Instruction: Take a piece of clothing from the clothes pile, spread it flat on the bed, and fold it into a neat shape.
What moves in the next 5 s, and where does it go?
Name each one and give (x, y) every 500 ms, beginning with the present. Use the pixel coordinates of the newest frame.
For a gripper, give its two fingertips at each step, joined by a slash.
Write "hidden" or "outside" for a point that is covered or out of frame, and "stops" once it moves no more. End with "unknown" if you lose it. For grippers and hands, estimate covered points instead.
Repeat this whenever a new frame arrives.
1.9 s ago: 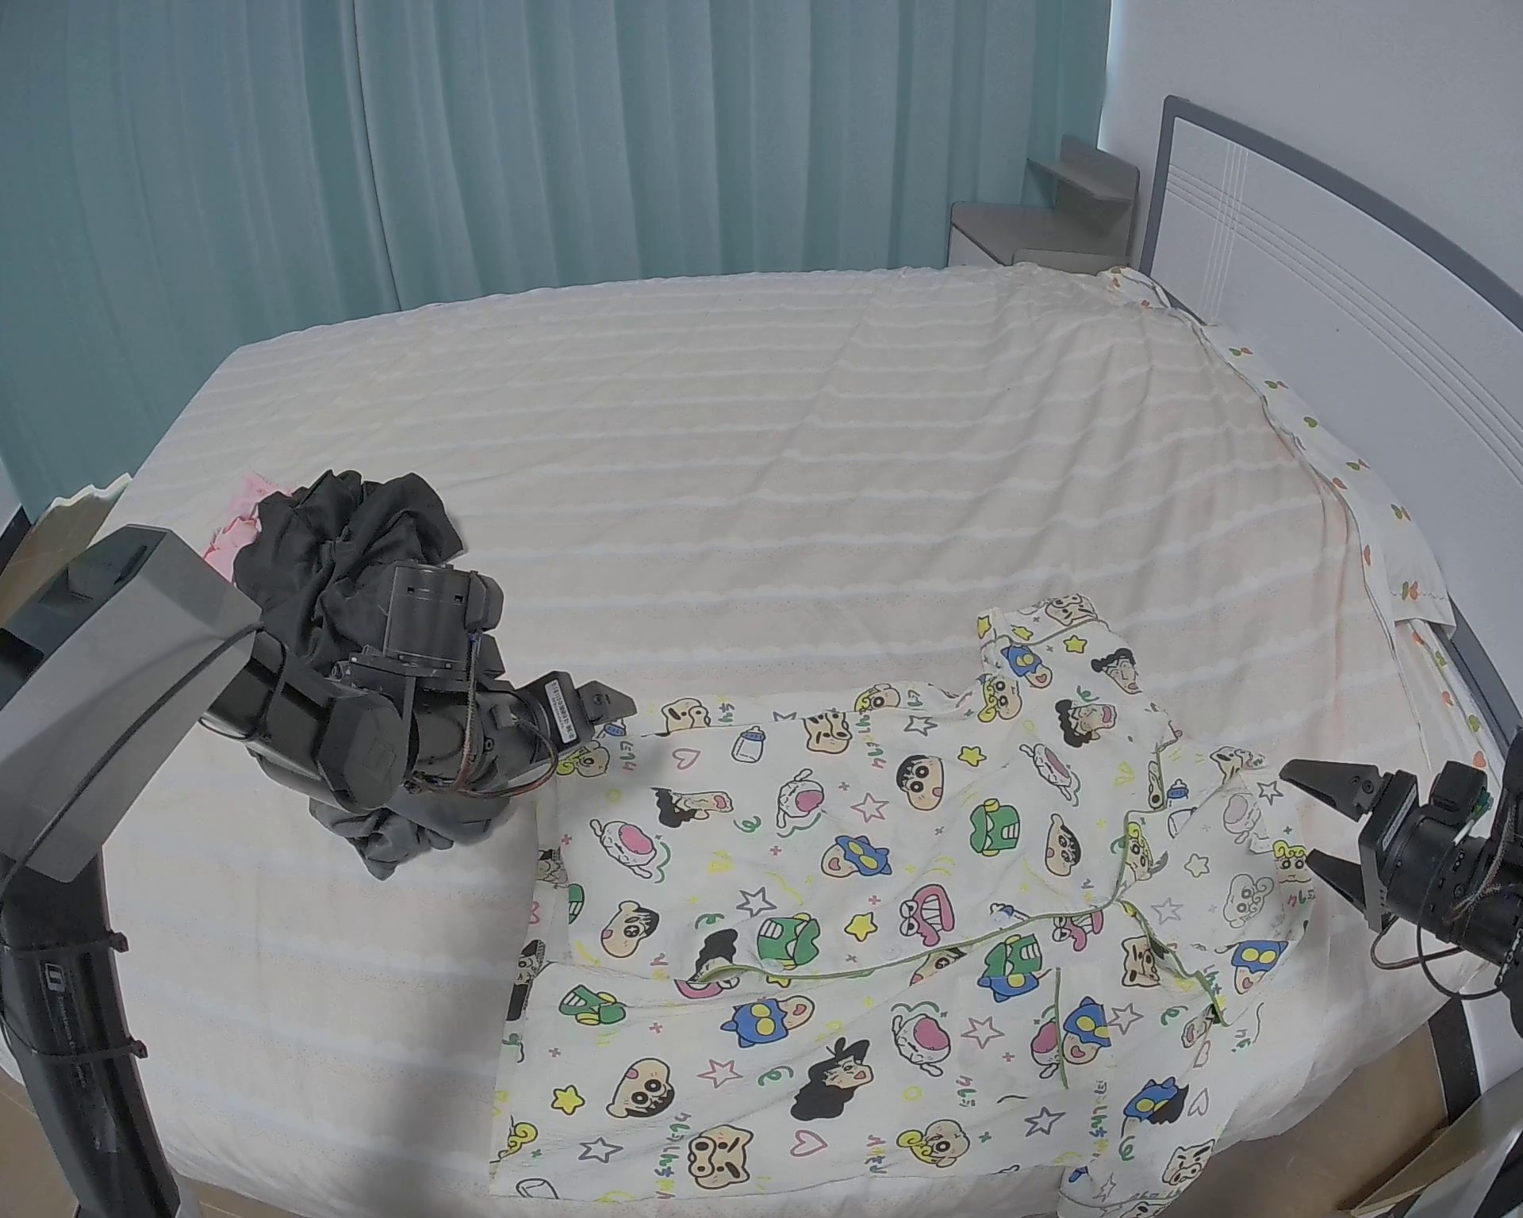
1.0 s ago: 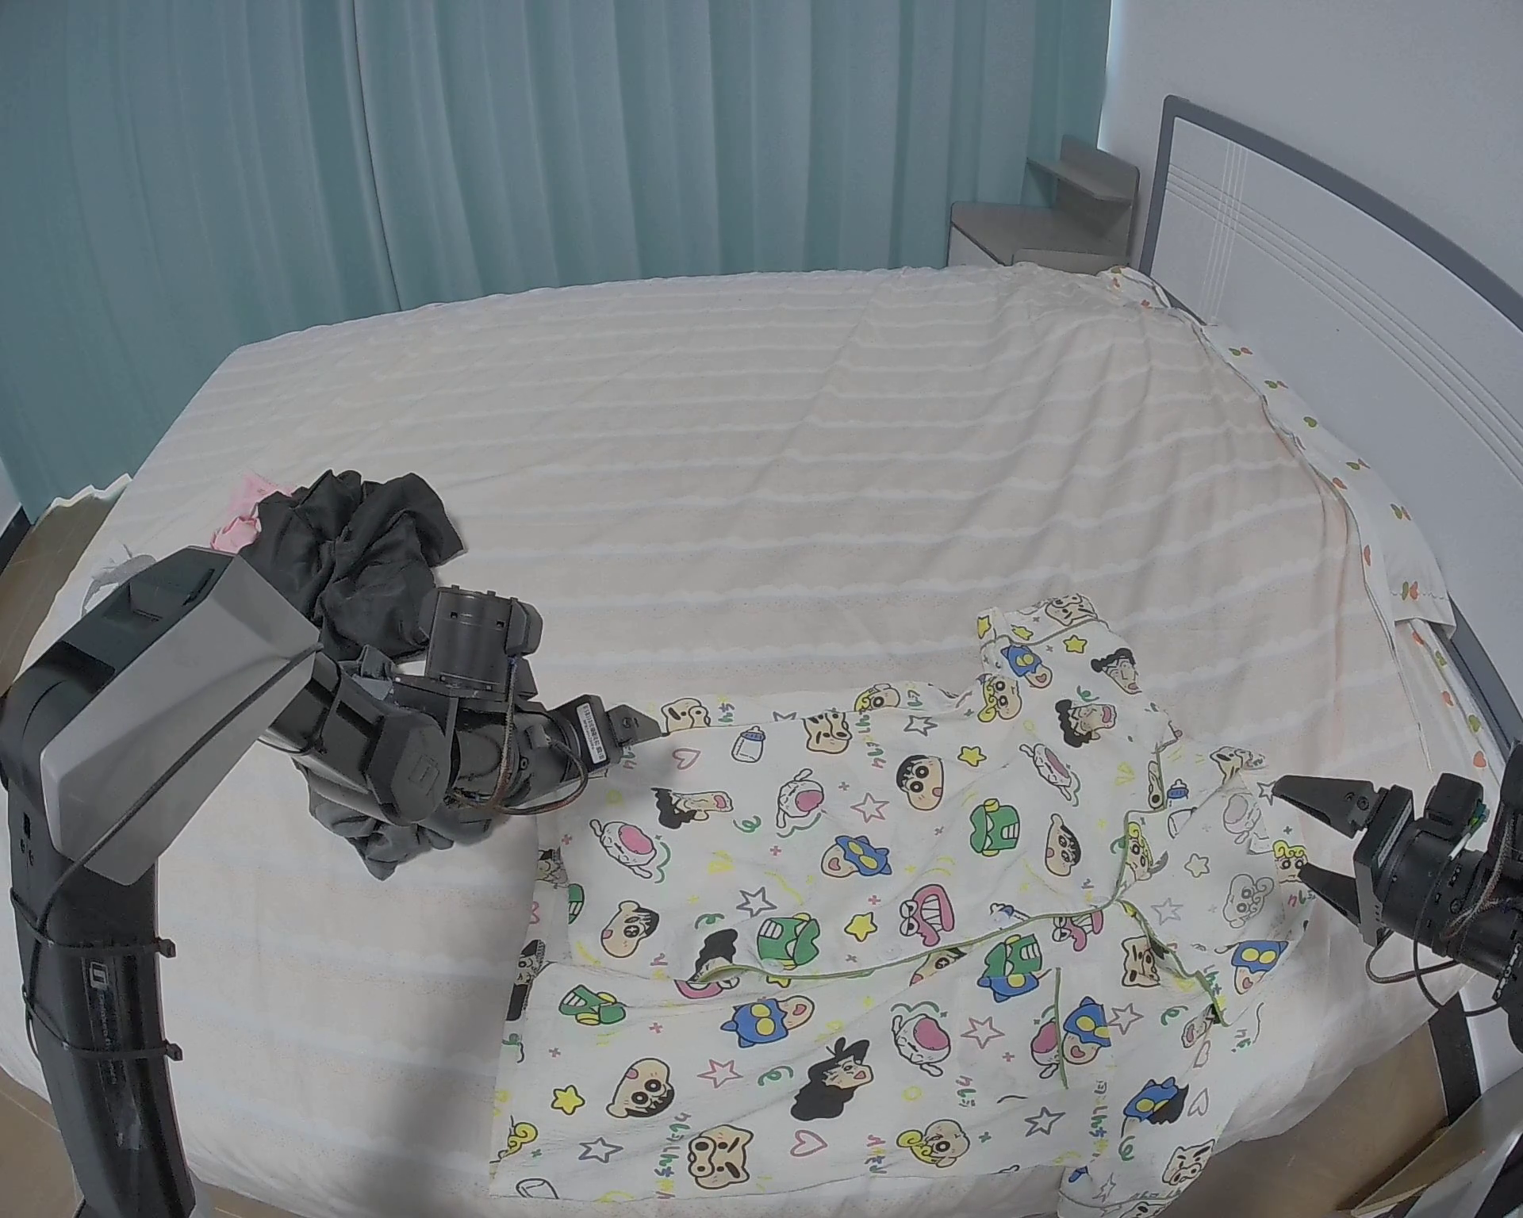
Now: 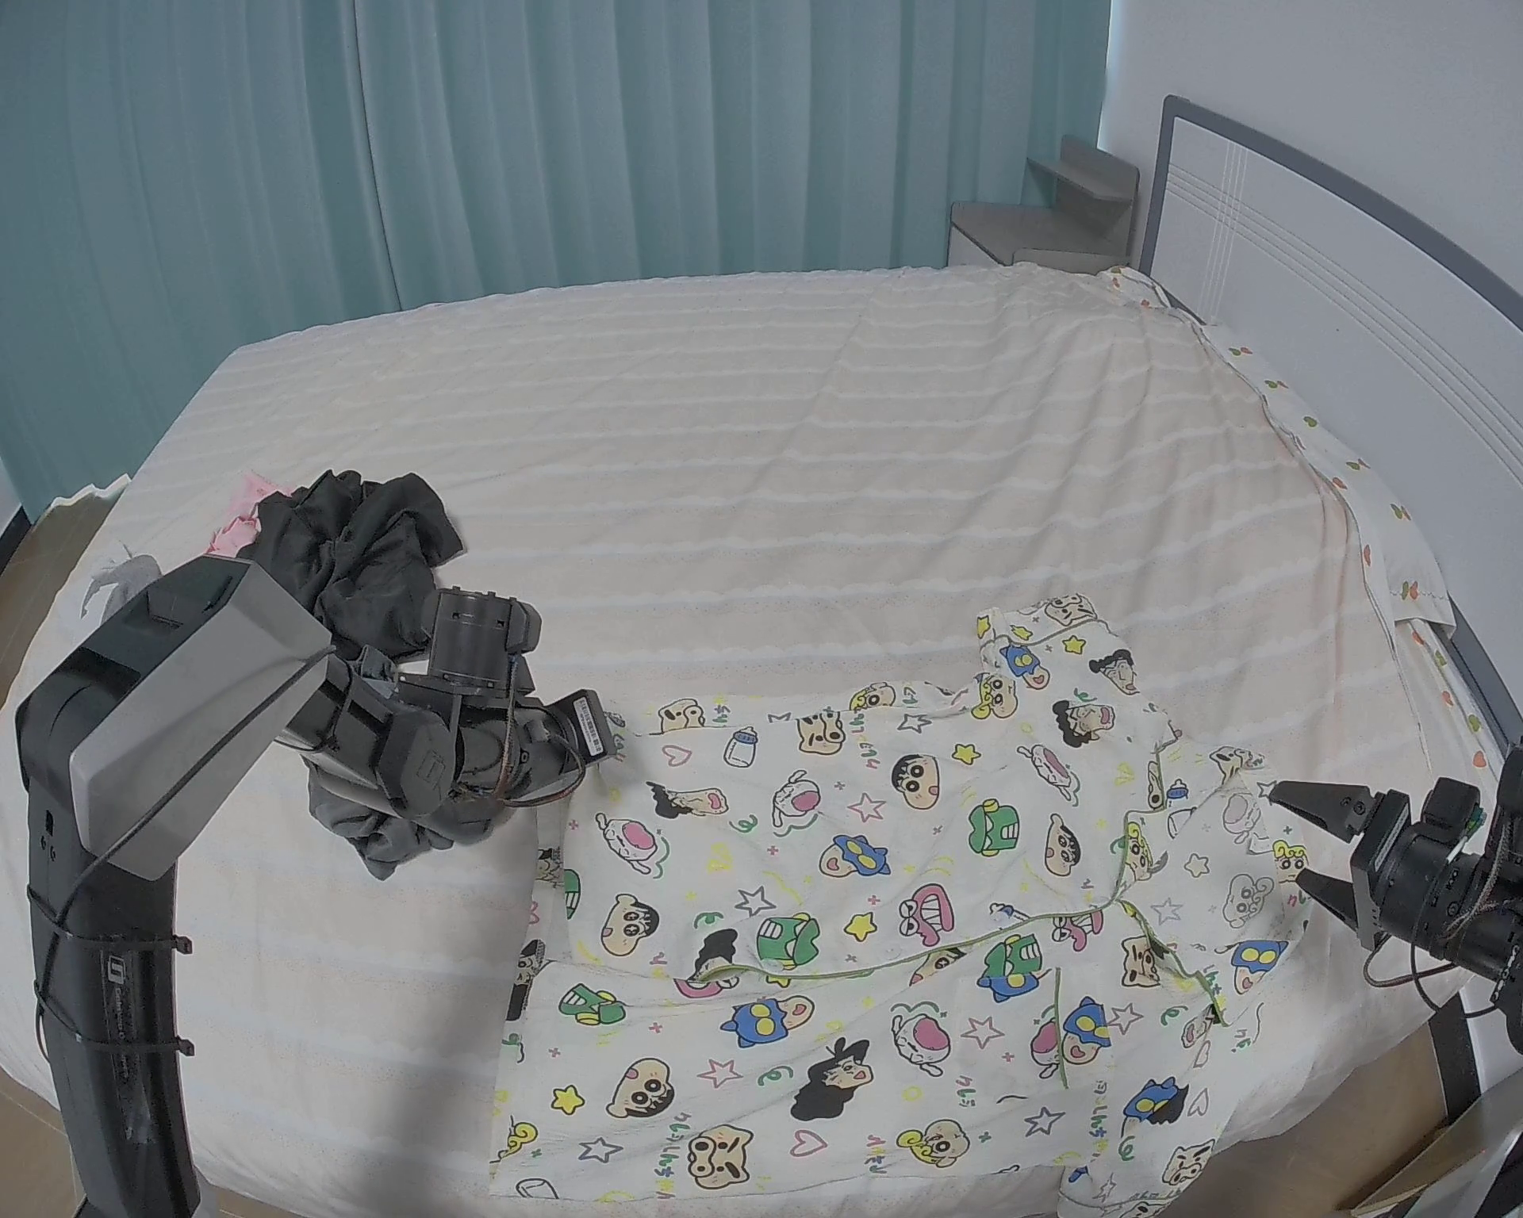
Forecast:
white cartoon-print pajama shirt: (897, 928) (890, 918) (885, 911) (884, 911) (882, 906) (879, 878) (876, 850) (872, 803) (871, 788) stops
robot's left gripper: (592, 739)/(595, 737) (572, 673)/(575, 672) (563, 638)/(566, 637) (552, 625)/(555, 623) (514, 648)/(585, 605) (475, 736)/(563, 684) (458, 934)/(553, 886) (461, 1024)/(553, 966) (507, 1028)/(601, 969) (524, 1000)/(612, 934) (565, 962)/(572, 957)
robot's right gripper: (1279, 781)/(1303, 863) (1273, 789)/(1297, 870) (1272, 790)/(1297, 871) (1272, 791)/(1297, 872) (1272, 794)/(1297, 874) (1267, 818)/(1300, 886) (1264, 837)/(1300, 900) (1262, 847)/(1299, 908) (1261, 848)/(1299, 911) (1254, 861)/(1295, 919) (1244, 880)/(1289, 934)

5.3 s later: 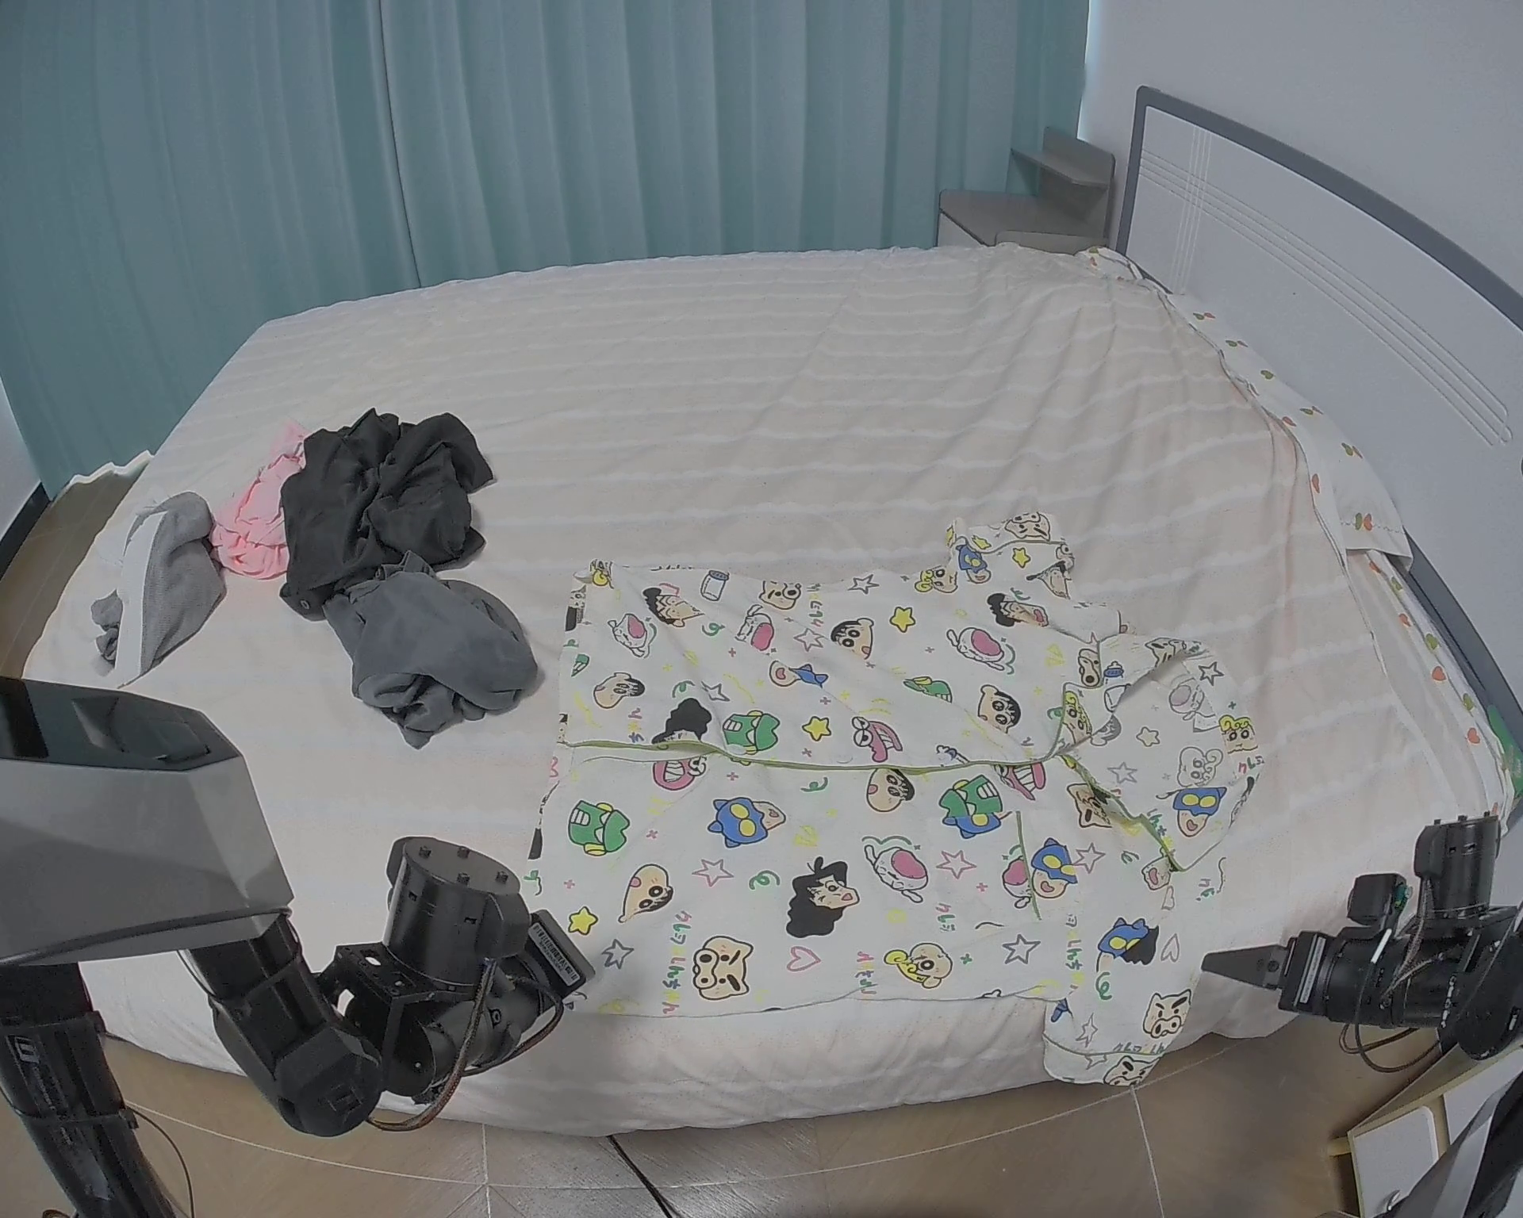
white cartoon-print pajama shirt: (871, 787) (871, 787) (870, 787) (869, 787) (869, 788) (868, 795) (867, 809) (870, 827) (873, 846) (879, 834) (885, 804)
robot's left gripper: (560, 953)/(564, 950) (531, 948)/(535, 945) (514, 942)/(518, 939) (514, 946)/(518, 943) (512, 950)/(516, 946) (502, 974)/(506, 971) (503, 1003)/(507, 1000) (492, 1041)/(496, 1039) (488, 1079)/(493, 1077) (520, 1011)/(524, 1008) (538, 897)/(542, 894)
robot's right gripper: (1210, 949)/(1274, 966) (1161, 1002)/(1226, 993) (1108, 1041)/(1172, 1024) (1095, 1034)/(1157, 1017) (1129, 1032)/(1132, 1031) (1149, 1044)/(1152, 1043) (1170, 1065)/(1174, 1064) (1184, 1097)/(1187, 1096) (1195, 1108)/(1198, 1107) (1205, 1036)/(1208, 1035) (1222, 909)/(1224, 909)

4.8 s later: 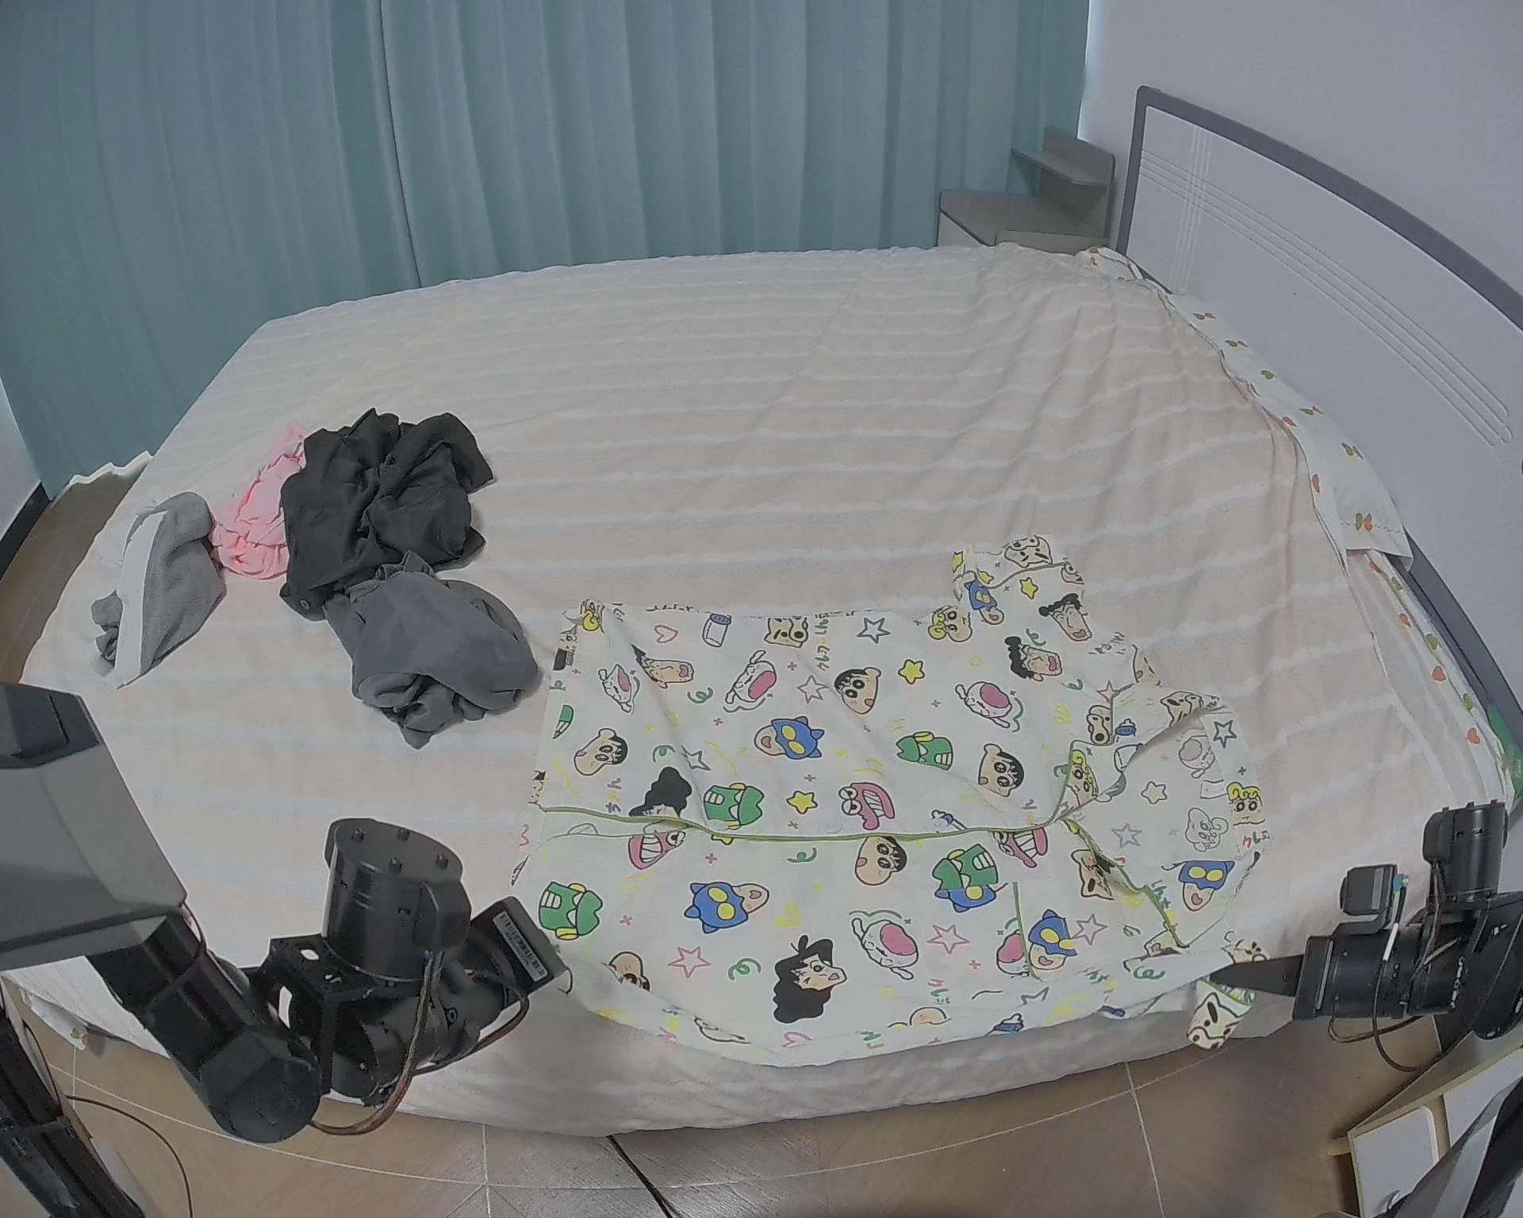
white cartoon-print pajama shirt: (883, 818) (888, 783) (887, 775) (886, 767) stops
robot's left gripper: (534, 939)/(539, 936) (557, 826)/(561, 823) (558, 788)/(562, 784) (562, 773)/(565, 769) (511, 797)/(581, 718) (443, 814)/(504, 727) (386, 965)/(415, 864) (367, 990)/(384, 891) (370, 1013)/(386, 915) stops
robot's right gripper: (1215, 964)/(1218, 964) (1214, 854)/(1216, 855) (1208, 776)/(1210, 776) (1198, 778)/(1200, 780) (1192, 741)/(1230, 778) (1242, 736)/(1278, 785) (1211, 738)/(1247, 784) (1224, 757)/(1268, 798) (1180, 740)/(1232, 781) (1141, 750)/(1206, 793) (1133, 768)/(1202, 810)

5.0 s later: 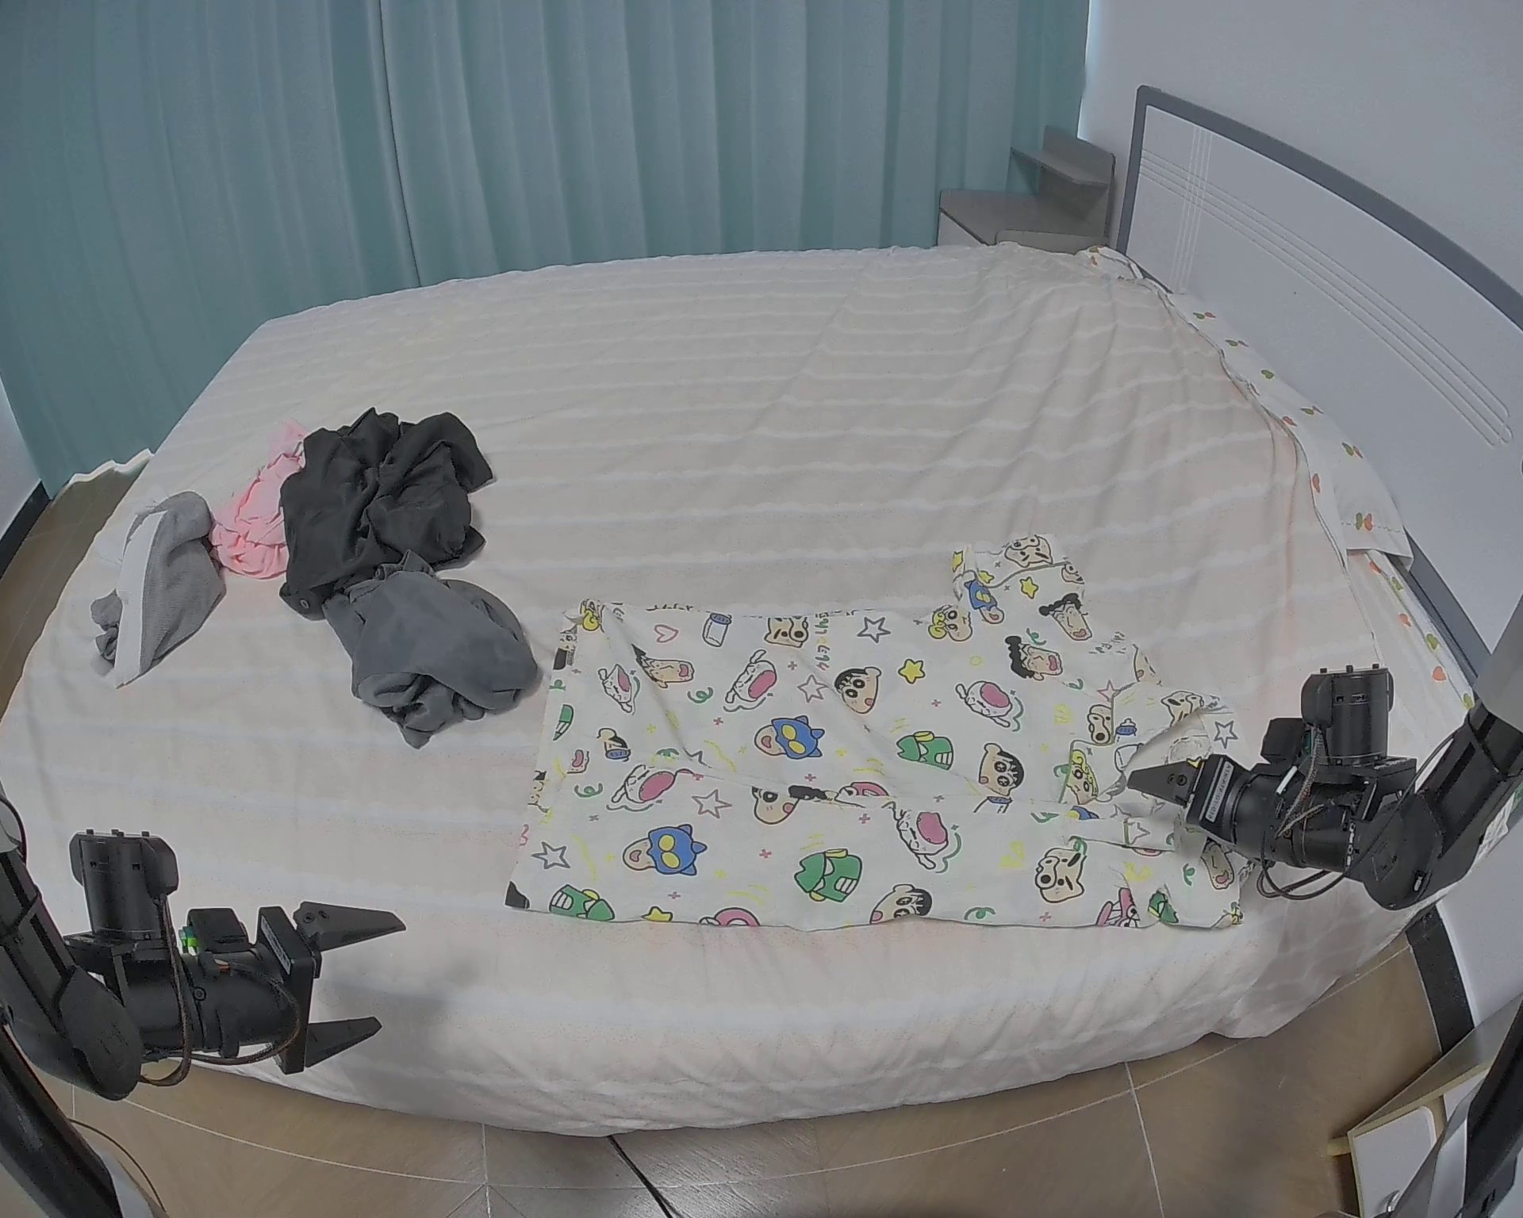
robot's right gripper: (1133, 768)/(1202, 810) (1154, 793)/(1158, 796) (1177, 729)/(1179, 731) (1176, 687)/(1179, 689) (1187, 743)/(1190, 746) (1198, 801)/(1200, 803) (1189, 851)/(1195, 858) (1166, 859)/(1230, 924) (1173, 793)/(1256, 828) (1133, 755)/(1232, 763) (1109, 791)/(1214, 780)

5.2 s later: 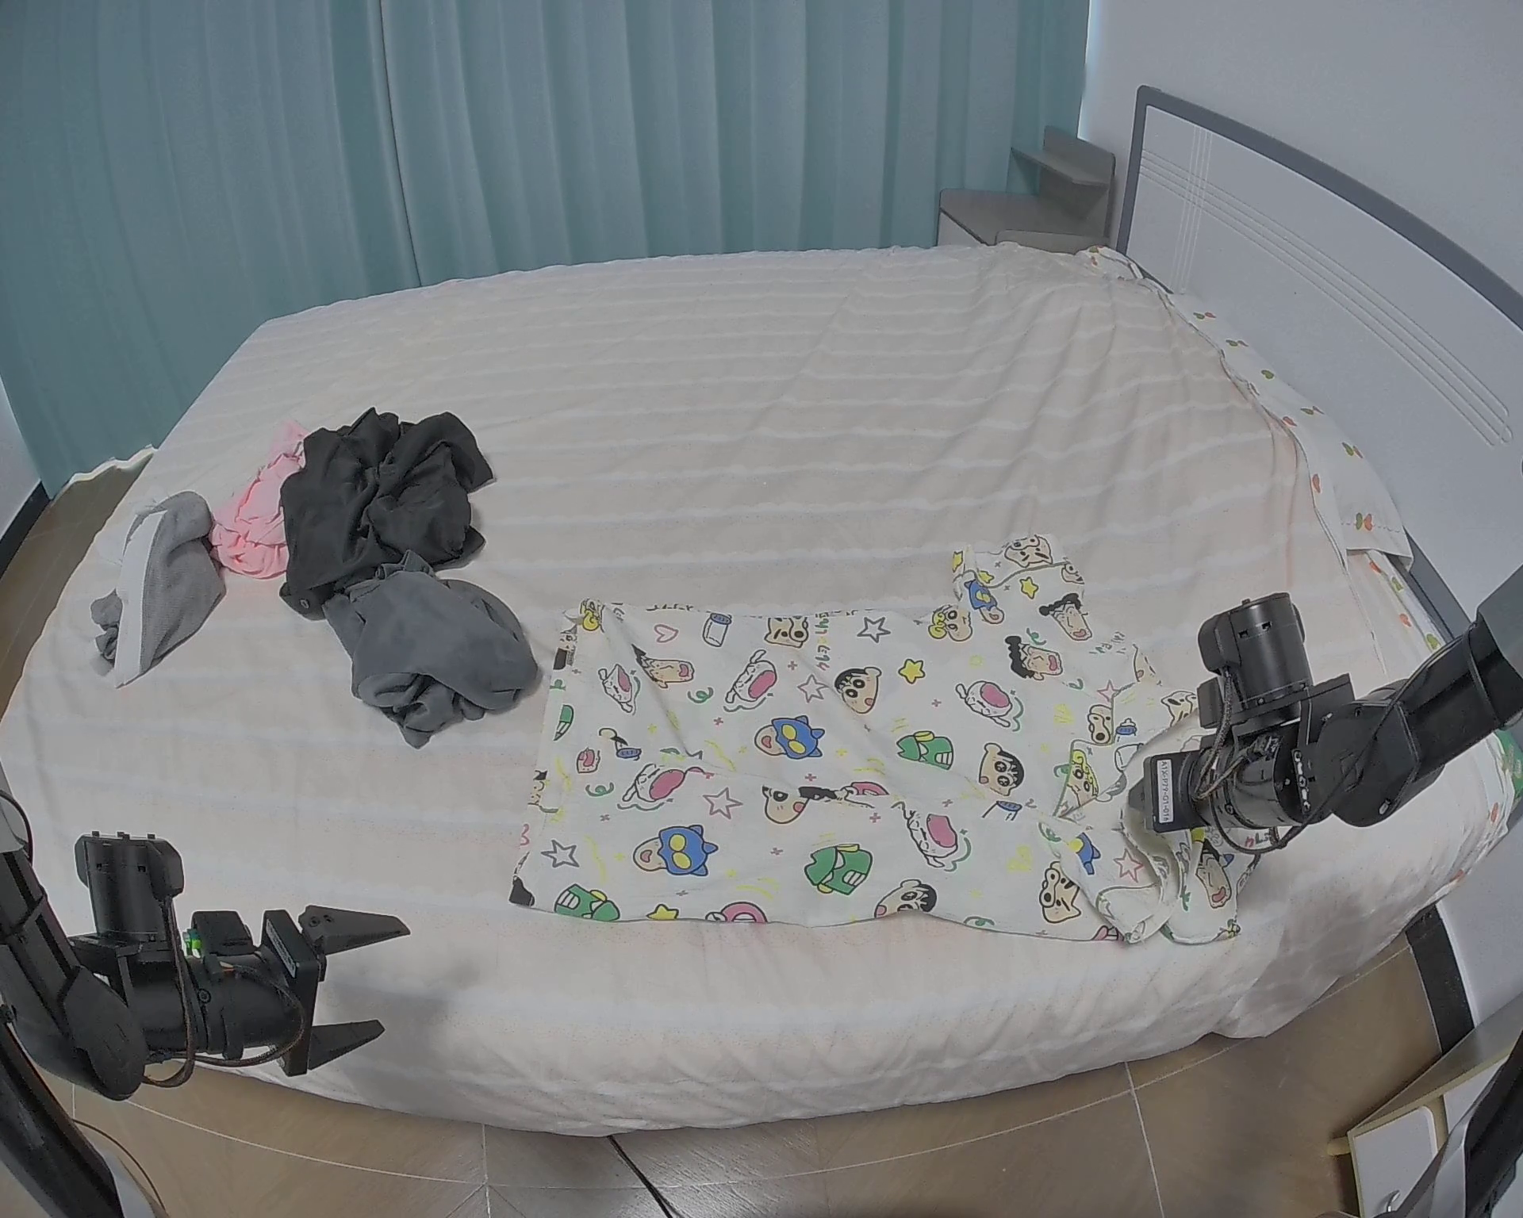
robot's right gripper: (1132, 784)/(1204, 776) (1198, 781)/(1202, 780) (1238, 883)/(1242, 883) (1195, 917)/(1272, 945) (1228, 856)/(1302, 903) (1219, 820)/(1277, 839) (1195, 834)/(1249, 840) (1174, 849)/(1217, 852) (1195, 844)/(1198, 844) (1206, 793)/(1209, 793) (1209, 744)/(1212, 744)

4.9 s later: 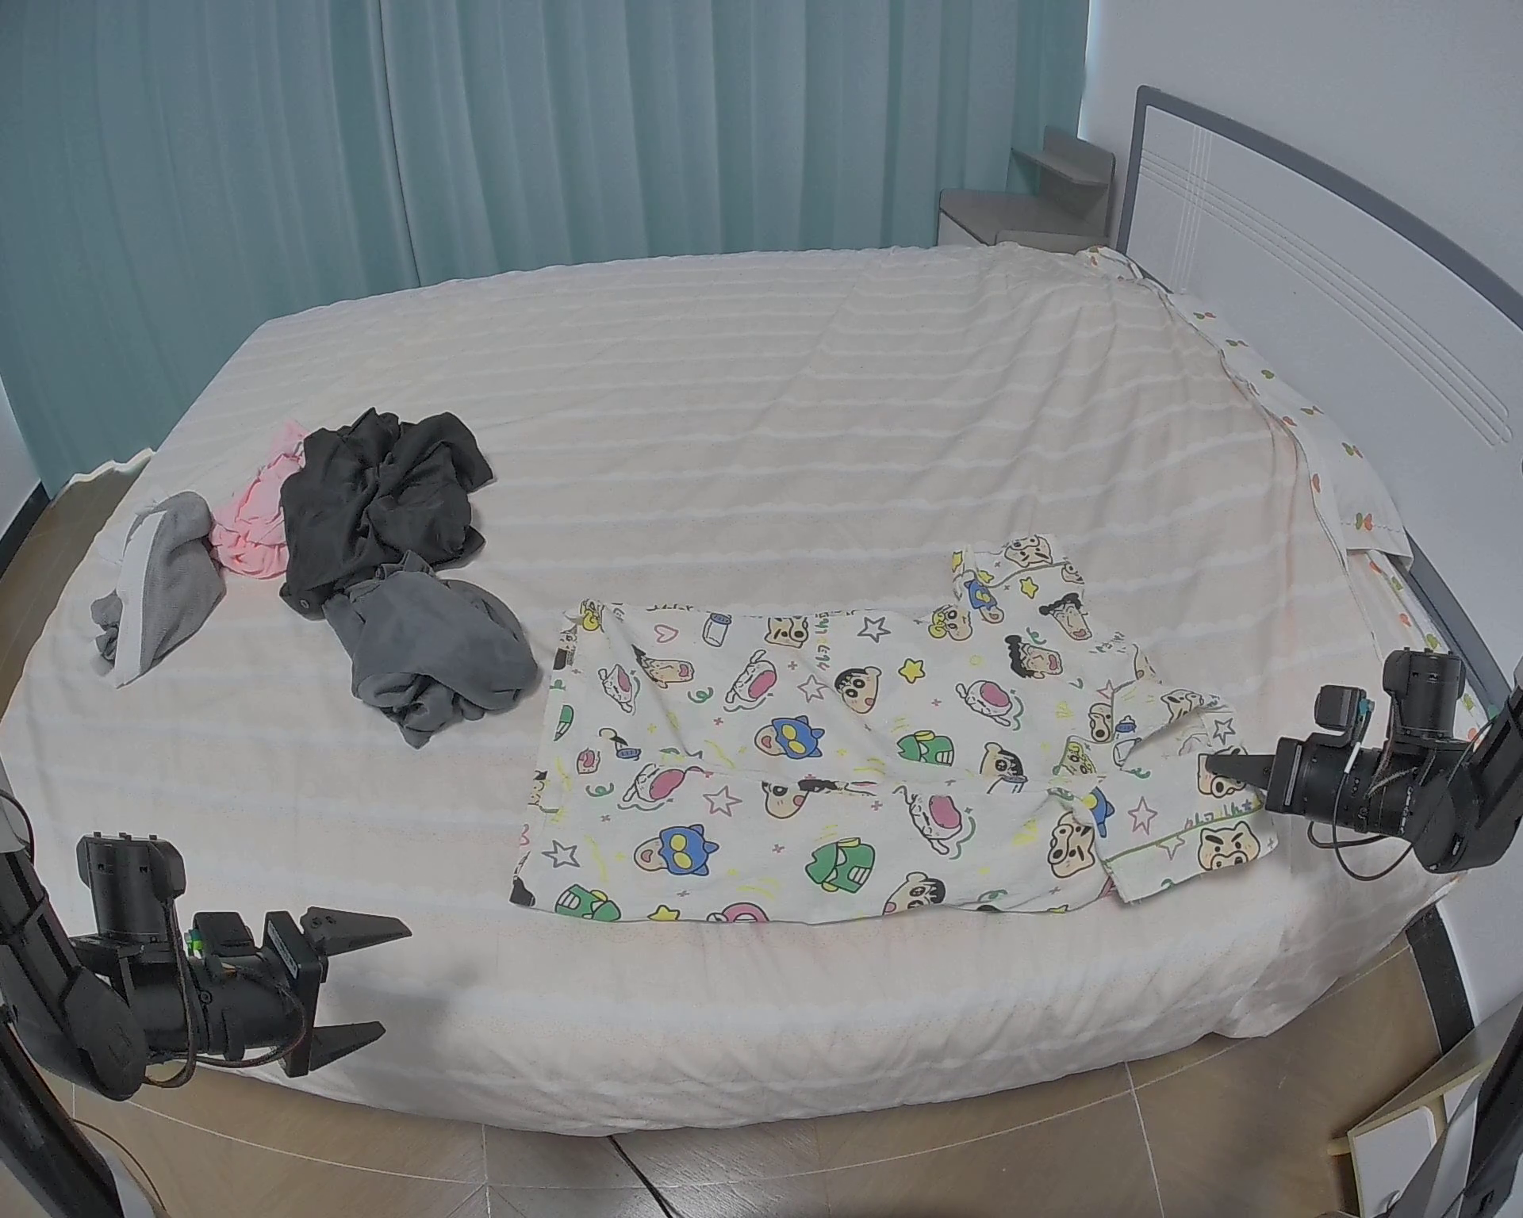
robot's right gripper: (1210, 751)/(1213, 752) (1202, 742)/(1205, 743) (1189, 697)/(1239, 727) (1243, 678)/(1289, 724) (1163, 762)/(1216, 798) (1131, 728)/(1181, 772) (1148, 660)/(1184, 725) (1148, 660)/(1184, 725) (1162, 686)/(1197, 752) (1130, 657)/(1167, 722) (1161, 645)/(1195, 708)

